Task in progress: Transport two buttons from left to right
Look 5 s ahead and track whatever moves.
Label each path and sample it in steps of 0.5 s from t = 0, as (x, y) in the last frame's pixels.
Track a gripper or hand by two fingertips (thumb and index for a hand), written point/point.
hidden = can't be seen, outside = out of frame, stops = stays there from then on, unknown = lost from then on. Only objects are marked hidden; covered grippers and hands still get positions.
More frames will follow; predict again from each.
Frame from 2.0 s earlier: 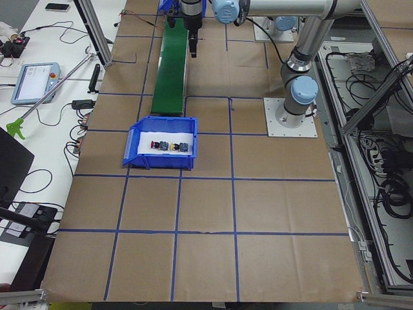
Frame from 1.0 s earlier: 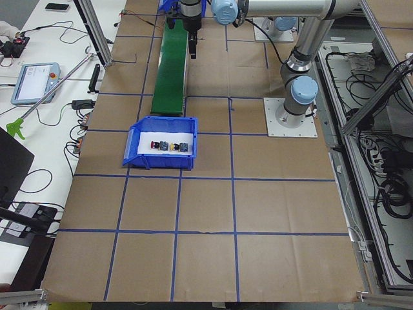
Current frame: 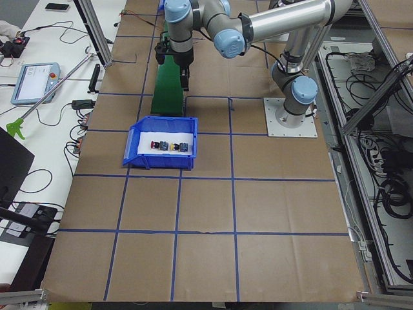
yellow push button: (179, 147) (179, 147) (179, 147) (179, 147) (179, 147) (179, 147) (178, 146) (177, 145) (170, 132) (167, 109) (165, 91)
robot's left gripper: (187, 90)/(187, 75) (185, 120)/(186, 102) (178, 135)/(178, 117) (176, 145)/(177, 128) (180, 151)/(181, 135) (182, 152)/(182, 137) (182, 150)/(182, 142) (179, 148)/(179, 141) (174, 137)/(174, 130) (168, 121)/(168, 113) (168, 93)/(168, 87)

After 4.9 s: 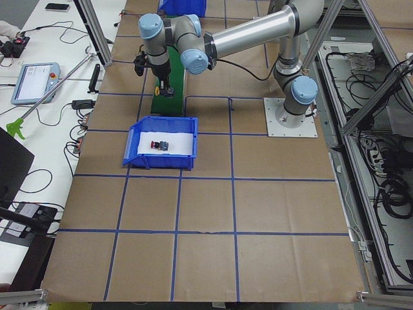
yellow push button: (165, 92) (167, 89) (168, 87) (169, 87) (169, 84) (170, 81) (170, 79) hidden hidden (172, 67) (172, 66)
robot's left gripper: (168, 99)/(168, 93) (170, 85)/(170, 79) (171, 89)/(171, 84) (170, 90)/(169, 80) (165, 80)/(164, 67) (162, 75)/(161, 61) (158, 104)/(158, 88) (156, 130)/(159, 113) (155, 141)/(158, 125) (158, 150)/(161, 134) (160, 152)/(162, 137)

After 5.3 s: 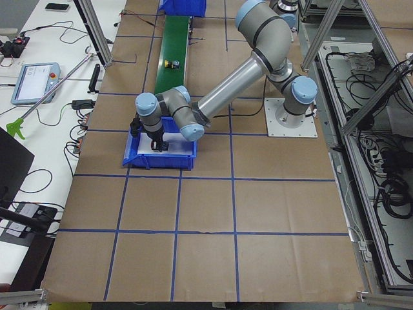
yellow push button: (172, 64) hidden hidden hidden hidden hidden hidden hidden hidden hidden (175, 40)
red push button: (159, 145) (160, 135) (160, 125) (160, 113) (162, 95) (164, 86) (166, 89) (168, 92) (169, 92) (170, 90) (170, 87)
human hand: outside outside outside outside outside (15, 26)/(22, 24) (34, 20)/(41, 17) (52, 14)/(59, 10) (55, 11)/(61, 7) (45, 11)/(51, 9) (35, 11)/(40, 10)
robot's left gripper: (160, 151)/(162, 140) (157, 146)/(158, 139) (160, 128)/(161, 121) (161, 118)/(162, 110) (162, 94)/(162, 87) (166, 91)/(165, 86) (168, 99)/(167, 93) (170, 102)/(168, 93) (168, 99)/(165, 86) (175, 83)/(172, 70) (187, 68)/(185, 55)
robot's right gripper: outside outside outside outside outside outside outside outside outside outside (188, 4)/outside

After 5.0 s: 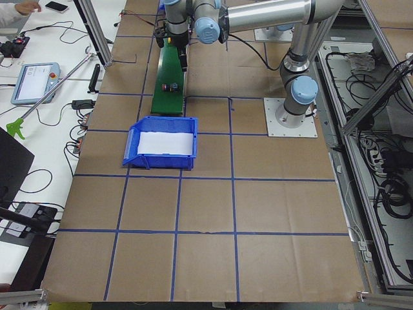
yellow push button: (175, 40) (175, 37) (175, 34) (176, 32) hidden hidden hidden hidden hidden hidden hidden
red push button: (170, 87) (171, 84) (171, 80) (171, 77) (172, 74) (172, 71) (172, 68) (173, 65) (173, 63) (173, 60) (174, 57)
robot's right gripper: (188, 4)/outside (179, 17)/(179, 8) (173, 26)/(173, 18) (174, 33)/(175, 25) (175, 37)/(176, 31) (173, 30)/(173, 26) (165, 2)/outside outside outside outside (191, 1)/outside

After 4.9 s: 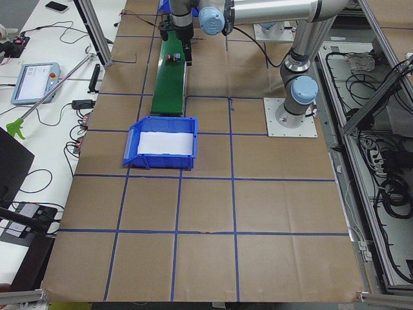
red push button: (174, 57) (174, 55) (174, 53) (174, 50) (174, 47) (175, 44) (175, 42) (175, 40) (175, 37) (175, 35) hidden
robot's right gripper: outside (192, 4)/(192, 1) (192, 6)/(192, 3) (192, 4)/outside outside outside outside (177, 7)/outside (180, 16)/(181, 8) (177, 25)/(178, 16) (176, 30)/(177, 22)

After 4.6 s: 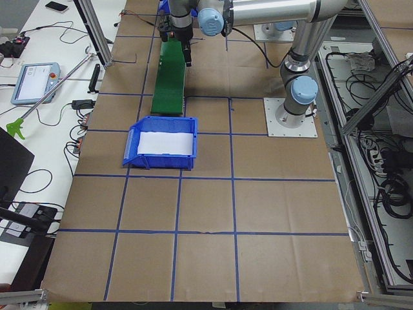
robot's right gripper: (177, 26)/(178, 18) (176, 32)/(177, 23) (177, 35)/(178, 27) (178, 32)/(178, 28) (174, 14)/(174, 10) outside outside outside (176, 0)/outside stops

